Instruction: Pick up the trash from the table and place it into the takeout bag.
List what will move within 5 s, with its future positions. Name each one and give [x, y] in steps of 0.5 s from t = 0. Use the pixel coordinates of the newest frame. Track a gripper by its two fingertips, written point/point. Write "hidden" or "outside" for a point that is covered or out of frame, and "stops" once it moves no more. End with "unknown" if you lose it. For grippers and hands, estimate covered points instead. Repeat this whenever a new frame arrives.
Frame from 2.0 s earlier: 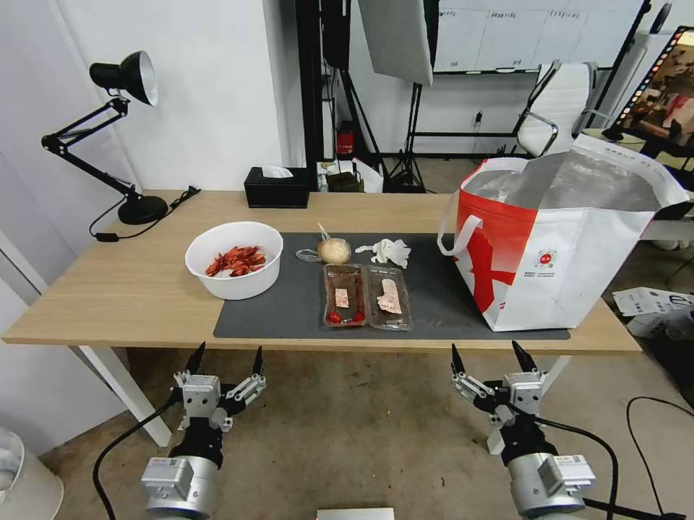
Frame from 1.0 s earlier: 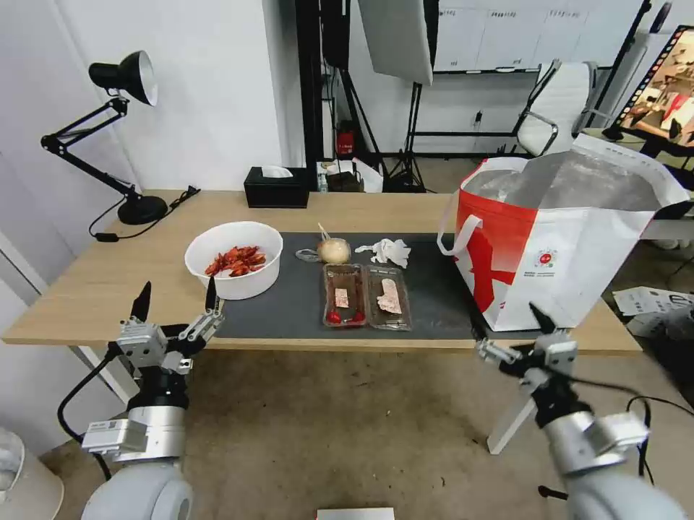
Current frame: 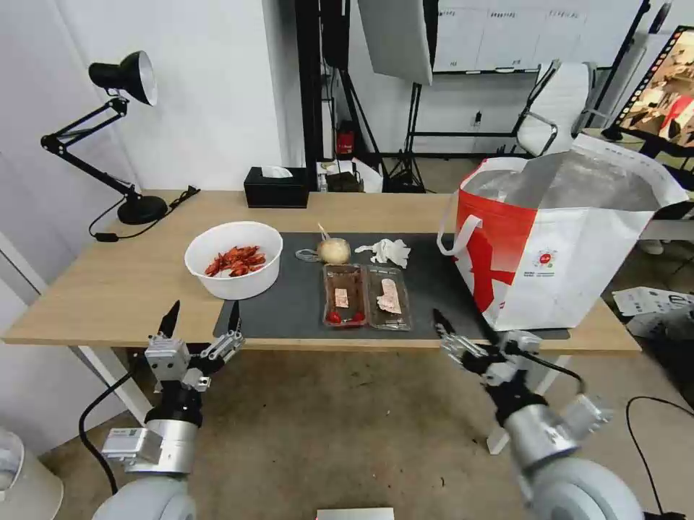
clear plastic clamshell food container: [367, 297] [367, 297] [367, 297] [367, 296] [371, 295] [372, 292] [360, 284] [357, 286] stops
robot's left gripper: [176, 305]/[237, 303] [167, 316]/[229, 314] [161, 322]/[223, 318] [161, 322]/[223, 319] [163, 323]/[225, 320] [163, 326]/[225, 323] [161, 326]/[223, 322] [156, 326]/[220, 323] [154, 323]/[218, 319] [179, 318]/[234, 315] [224, 302]/[268, 300]
robot's right gripper: [478, 319]/[436, 312] [380, 334]/[354, 310] [360, 329]/[337, 301] [364, 330]/[342, 301] [372, 328]/[350, 299] [380, 323]/[355, 297] [386, 307]/[358, 285] [354, 300]/[322, 282] [368, 259]/[334, 244] [348, 243]/[334, 254] [353, 267]/[353, 267]

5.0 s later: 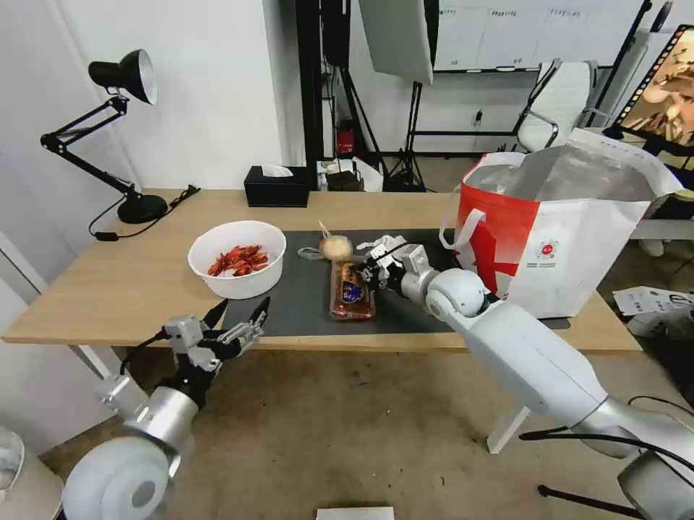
clear plastic clamshell food container: [352, 288] [352, 288] [352, 288] [352, 288] [352, 288] [350, 272] [345, 233] [340, 193] [433, 141] [535, 141] [553, 166]
robot's left gripper: [224, 302]/[268, 300] [257, 295]/[293, 292] [290, 295]/[316, 280] [314, 294]/[339, 279] [327, 303]/[353, 289] [336, 295]/[354, 285] [343, 291]/[345, 289] [313, 235]/[313, 235] [433, 135]/[433, 135] [520, 153]/[520, 153] [517, 163]/[523, 171]
robot's right gripper: [353, 267]/[353, 267] [357, 271]/[357, 271] [358, 273]/[357, 273] [359, 272]/[359, 272] [356, 272]/[356, 272] [354, 273]/[354, 273] [353, 272]/[353, 272] [415, 244]/[401, 244] [423, 285]/[388, 288] [422, 291]/[381, 298] [422, 290]/[381, 296]

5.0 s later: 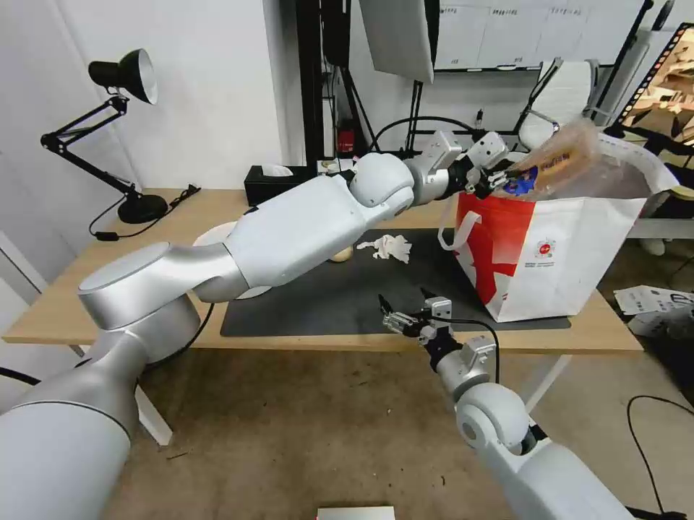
robot's left gripper: [517, 163]/[523, 171] [513, 118]/[543, 148] [287, 179]/[332, 209] [225, 311]/[279, 328] [232, 334]/[285, 348] [232, 338]/[285, 352] [232, 340]/[284, 353] [230, 339]/[282, 351] [225, 337]/[278, 348] [212, 341]/[266, 350] [207, 347]/[261, 354]
robot's right gripper: [422, 290]/[381, 296] [455, 293]/[411, 296] [513, 305]/[458, 310] [525, 347]/[468, 349] [511, 355]/[456, 359] [508, 354]/[453, 358] [504, 354]/[450, 359] [498, 348]/[445, 352] [433, 272]/[392, 280] [419, 229]/[380, 234] [409, 235]/[374, 240]

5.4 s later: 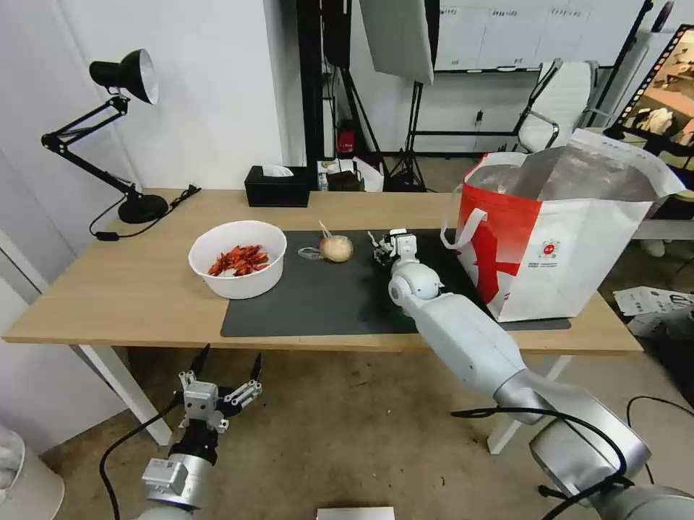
crumpled white tissue: [388, 247] [388, 246] [433, 156] [506, 166] [506, 168] hidden hidden hidden hidden hidden hidden
robot's left gripper: [206, 347]/[260, 355] [206, 344]/[260, 352] [200, 338]/[255, 346] [201, 339]/[257, 347] [205, 339]/[260, 347] [205, 336]/[261, 344] [204, 330]/[261, 338] [213, 334]/[269, 343] stops
robot's right gripper: [406, 243]/[381, 246] [392, 240]/[387, 240] [439, 149]/[439, 149] [525, 149]/[521, 149] [543, 151]/[507, 149] [546, 153]/[489, 148] [478, 218]/[430, 227] [515, 325]/[464, 331] [510, 346]/[459, 351] [509, 345]/[459, 350] [498, 344]/[450, 349]

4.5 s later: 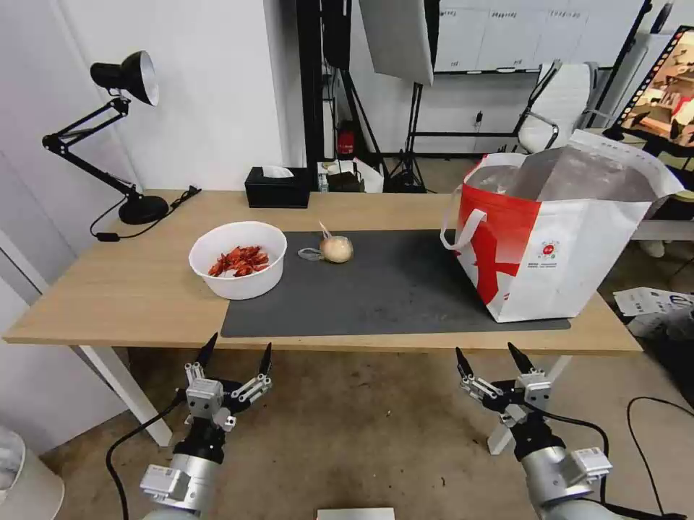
small plastic cup with beige food and stick: [335, 248] [335, 248] [335, 248] [335, 248] [335, 248] [335, 248] [335, 247] [367, 209] [451, 162] [550, 146] [545, 158]
robot's left gripper: [214, 337]/[270, 346] [214, 337]/[270, 346] [212, 335]/[268, 344] [206, 338]/[262, 346] [198, 341]/[253, 348] [196, 341]/[252, 348] [196, 342]/[252, 349] [195, 340]/[252, 347] [196, 338]/[254, 346] [204, 341]/[263, 349] [205, 340]/[265, 349]
robot's right gripper: [509, 345]/[459, 350] [498, 344]/[450, 349] [449, 297]/[408, 307] [385, 232]/[348, 239] [350, 232]/[316, 242] [350, 237]/[316, 247] [346, 245]/[327, 250] [353, 226]/[350, 227] [455, 151]/[451, 151] [557, 146]/[553, 146] [564, 156]/[536, 156]

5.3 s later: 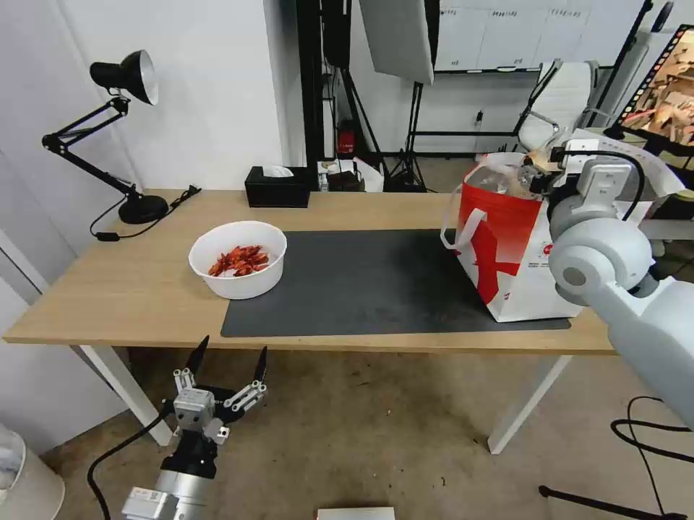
robot's left gripper: [205, 340]/[265, 350] [205, 339]/[266, 348] [202, 335]/[263, 344] [207, 337]/[268, 346] [208, 339]/[269, 348] [200, 318]/[259, 328] [183, 276]/[229, 277] [165, 258]/[204, 253] [177, 263]/[214, 254] [193, 256]/[210, 252] [206, 258]/[206, 258]
robot's right gripper: [577, 157]/[528, 157] [582, 166]/[519, 166] [521, 189]/[470, 191] [532, 326]/[480, 330] [531, 351]/[480, 353] stops

